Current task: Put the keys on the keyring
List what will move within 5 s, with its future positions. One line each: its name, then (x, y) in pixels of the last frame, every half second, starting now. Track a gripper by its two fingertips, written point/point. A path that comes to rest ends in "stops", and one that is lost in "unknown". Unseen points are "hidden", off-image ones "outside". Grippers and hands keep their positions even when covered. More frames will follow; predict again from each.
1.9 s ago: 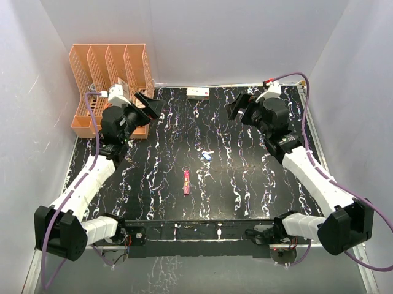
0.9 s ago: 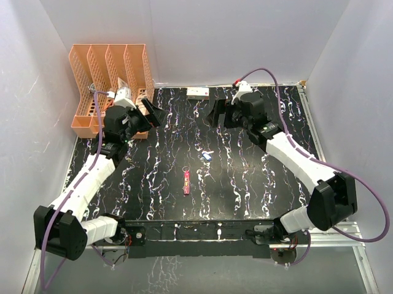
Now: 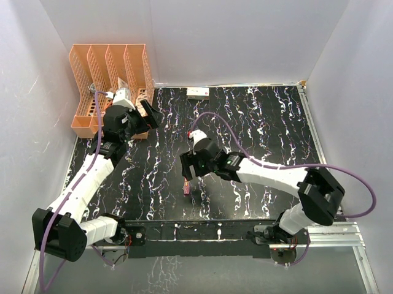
pink strap with keyring: (186, 181) (186, 181) (186, 181) (188, 181) (189, 183) (191, 183) (193, 184) (193, 184) hidden (192, 171) (194, 161)
robot's left gripper: (144, 120)/(162, 114) (144, 119)/(162, 113) (141, 120)/(160, 114) (140, 120)/(160, 114) (146, 118)/(164, 114) (154, 125)/(169, 122) (152, 125)/(168, 122) (152, 125)/(168, 122) (152, 126)/(168, 123) (155, 128)/(170, 127) (167, 134)/(180, 136)
robot's right gripper: (184, 173)/(198, 166) (183, 182)/(197, 176) (181, 183)/(192, 178) (185, 180)/(187, 179) (188, 164)/(189, 163) (187, 178)/(194, 173) (189, 186)/(196, 182) (189, 187)/(196, 184) (192, 188)/(195, 186) (194, 176)/(196, 175) (196, 163)/(199, 161)

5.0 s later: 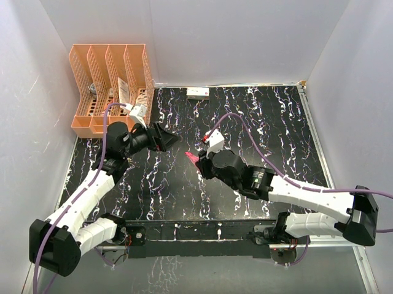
robot's left gripper: (168, 134)/(181, 137) (179, 144)/(191, 150) (182, 151)/(197, 159) (172, 148)/(189, 153) (167, 145)/(185, 148) (163, 138)/(182, 141) (172, 147)/(187, 155) (174, 154)/(186, 165) (177, 154)/(187, 165) (182, 157)/(188, 165) (186, 159)/(189, 164)
robot's right gripper: (196, 162)/(199, 161) (197, 161)/(200, 160) (197, 161)/(200, 160) (200, 158)/(203, 156) stops

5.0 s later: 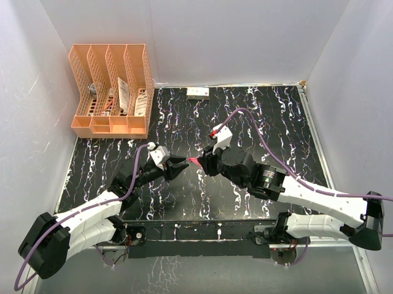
pink strap with keyring: (196, 161) (196, 161) (195, 161) (193, 160) (192, 160) (190, 161) (188, 160) (182, 149) (176, 141) (176, 138) (173, 138)
robot's left gripper: (186, 159)/(189, 164) (188, 160)/(188, 161) (188, 160)/(189, 161) (190, 163)/(190, 164) (192, 165)/(193, 166) (192, 163)/(193, 164) (188, 154)/(189, 155) (179, 145)/(180, 146) (177, 141)/(177, 141) (176, 137)/(177, 137) (172, 136)/(172, 136)
robot's right gripper: (198, 158)/(201, 156) (198, 159)/(201, 157) (196, 156)/(200, 154) (189, 147)/(193, 145) (183, 136)/(187, 134) (180, 131)/(184, 129) (178, 125)/(190, 120) (189, 126)/(200, 121) (195, 135)/(206, 130) (206, 140)/(218, 137) (203, 149)/(211, 146)

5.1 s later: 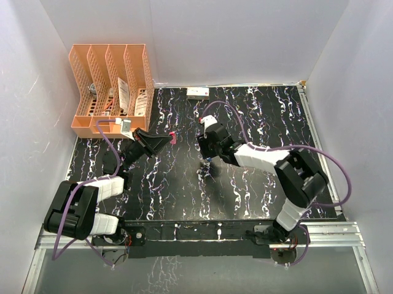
pink strap with keyring: (173, 138) (171, 138) (170, 138) (170, 138) (170, 138) (170, 138) (170, 138) (173, 132) (178, 134) (185, 141) (189, 145)
key with blue tag: (207, 157) (207, 158) (207, 158) (207, 158) (207, 158) (207, 158) (208, 153) (204, 148) (200, 147) (198, 145) (195, 146)
robot's left gripper: (171, 135)/(171, 136) (169, 135)/(170, 135) (169, 135)/(169, 135) (168, 135)/(169, 135) (169, 135)/(169, 135) (169, 135)/(169, 136) (169, 134)/(169, 134) (170, 128)/(171, 128) (179, 131)/(179, 131) (184, 140)/(184, 140) (187, 143)/(187, 144)
robot's right gripper: (202, 151)/(208, 148) (200, 149)/(205, 147) (201, 148)/(205, 147) (201, 149)/(205, 147) (202, 149)/(204, 148) (203, 149)/(203, 149) (204, 144)/(205, 144) (203, 142)/(203, 142) (199, 140)/(199, 140) (197, 136)/(197, 136) (194, 138)/(194, 138)

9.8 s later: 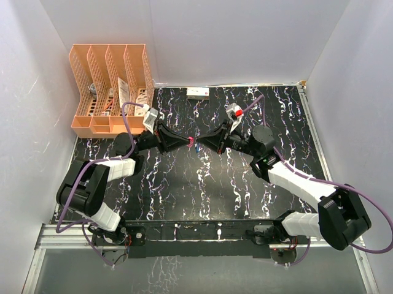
pink strap with keyring: (190, 142) (189, 145) (188, 144) (188, 145) (193, 148) (196, 150) (198, 152) (201, 151) (201, 149) (202, 148) (202, 145)
key with blue tag: (197, 146) (204, 143) (208, 149) (208, 163) (201, 167) stops
robot's left gripper: (190, 140)/(190, 141) (189, 141)/(189, 142) (188, 141)/(188, 142) (188, 141)/(188, 141) (191, 145)/(191, 145) (194, 146)/(194, 146) (196, 147)/(196, 147) (199, 145)/(199, 145) (199, 145)/(200, 146) (190, 146)/(195, 150) (187, 137)/(193, 142)
robot's right gripper: (197, 138)/(197, 138) (204, 135)/(204, 135) (208, 141)/(208, 141) (210, 149)/(213, 148) (205, 144)/(210, 141) (201, 145)/(206, 140) (198, 145)/(202, 141) (199, 143)/(199, 143) (200, 141)/(200, 141) (203, 142)/(203, 142) (209, 139)/(209, 139)

